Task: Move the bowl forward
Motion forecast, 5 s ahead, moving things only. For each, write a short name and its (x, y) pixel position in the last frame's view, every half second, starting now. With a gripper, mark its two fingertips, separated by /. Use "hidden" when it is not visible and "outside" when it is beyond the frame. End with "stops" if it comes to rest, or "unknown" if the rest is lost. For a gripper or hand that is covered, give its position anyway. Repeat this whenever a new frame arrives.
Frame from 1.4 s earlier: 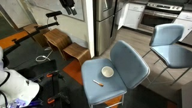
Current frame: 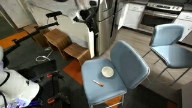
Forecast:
gripper: (97, 36)/(91, 31) (105, 55)/(102, 48) (106, 66)/(104, 58) (107, 74)/(105, 66) (107, 78)/(105, 70) (107, 79)/(106, 72) (107, 78)/(107, 75) (107, 77)/(107, 76) (104, 73)/(104, 72) (99, 72)/(99, 71) (96, 74)/(96, 73)

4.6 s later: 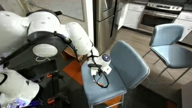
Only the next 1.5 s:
gripper: (99, 73)/(99, 72) (96, 74)/(96, 73) (95, 76)/(95, 72) (96, 76)/(95, 68)

